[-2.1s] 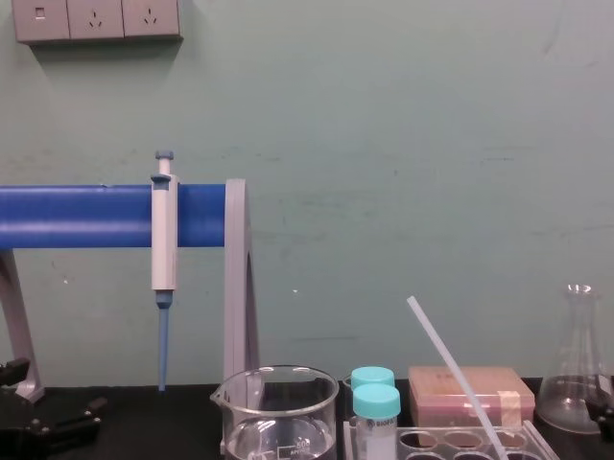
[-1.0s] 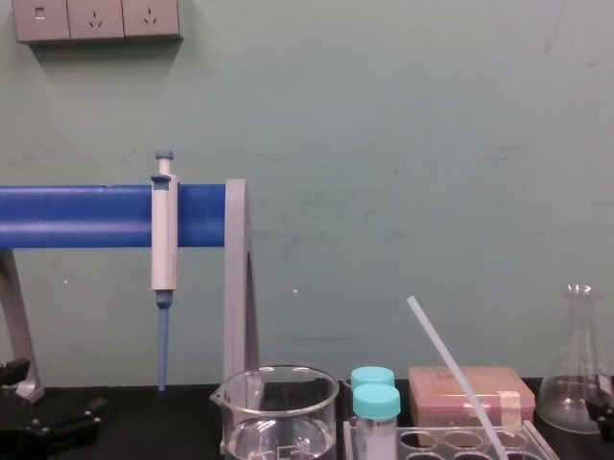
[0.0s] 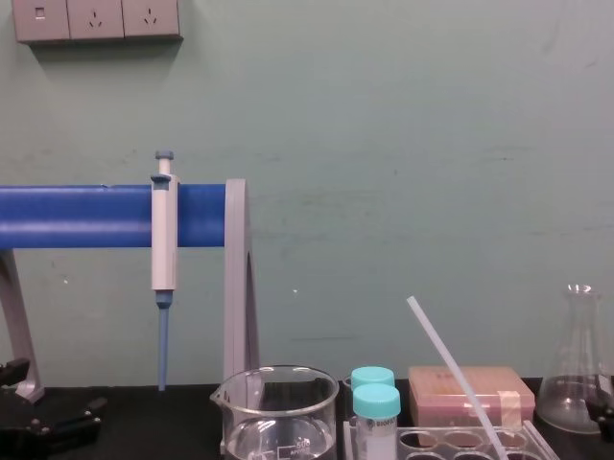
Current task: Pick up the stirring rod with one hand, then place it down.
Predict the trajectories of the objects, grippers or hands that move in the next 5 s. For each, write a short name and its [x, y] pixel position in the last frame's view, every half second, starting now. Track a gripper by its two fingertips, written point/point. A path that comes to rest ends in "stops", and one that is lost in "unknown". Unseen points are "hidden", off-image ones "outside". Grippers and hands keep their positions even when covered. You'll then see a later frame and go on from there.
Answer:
white translucent stirring rod: [475, 403] [475, 403] [475, 403] [475, 403] [475, 403] [475, 403] [475, 403] [475, 403] [478, 402] [484, 401] [486, 371]
right black gripper: [589, 403]/[612, 363] [580, 386]/[612, 343] [524, 377]/[569, 327] [442, 380]/[493, 324] [409, 375]/[460, 322] [407, 366]/[458, 317] [409, 361]/[460, 315] [412, 357]/[455, 318] [425, 346]/[445, 327] [433, 342]/[443, 332] [437, 313]/[447, 303]

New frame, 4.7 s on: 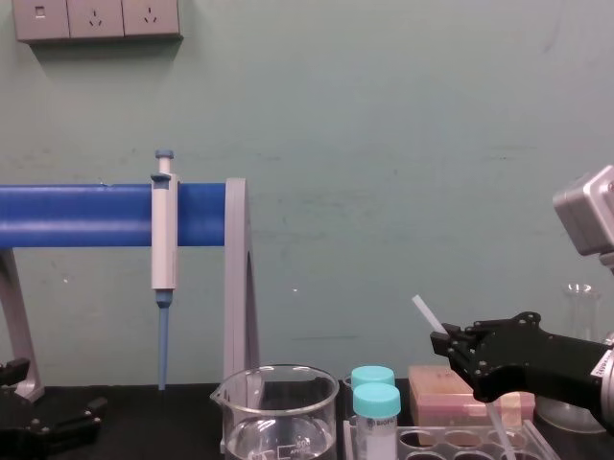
white translucent stirring rod: [486, 401] [486, 352] [505, 291] [530, 228] [544, 242] [558, 257] stops
right black gripper: [435, 342]/[443, 333] [439, 293]/[449, 284] [465, 231]/[477, 221] [495, 165]/[510, 155] [513, 177]/[530, 168] [532, 188]/[550, 181] stops

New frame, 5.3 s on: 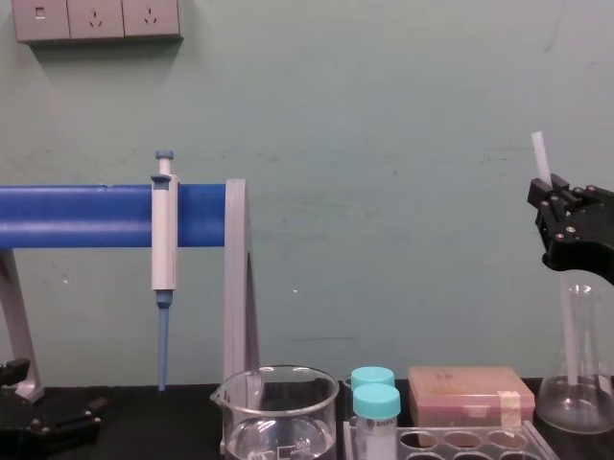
white translucent stirring rod: [560, 258] [560, 258] [560, 258] [555, 262] [534, 275] [502, 295] [490, 319] [488, 349] [487, 364] [486, 370] [482, 386]
right black gripper: [533, 189]/[553, 181] [533, 189]/[553, 181] [533, 189]/[553, 181] [528, 192]/[547, 185] [506, 205]/[524, 198] [473, 224]/[489, 217] [461, 249]/[478, 243] [459, 278]/[475, 273] [458, 293]/[474, 287] [456, 299]/[475, 292] [448, 303]/[480, 292]

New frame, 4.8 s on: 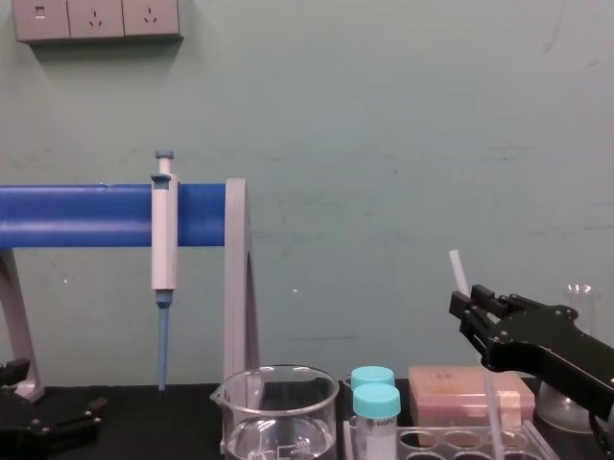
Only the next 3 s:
white translucent stirring rod: [485, 373] [478, 405] stops
right black gripper: [455, 302]/[476, 294] [437, 305]/[487, 289] [430, 309]/[497, 287] [482, 266]/[557, 255] [538, 344]/[612, 342] stops

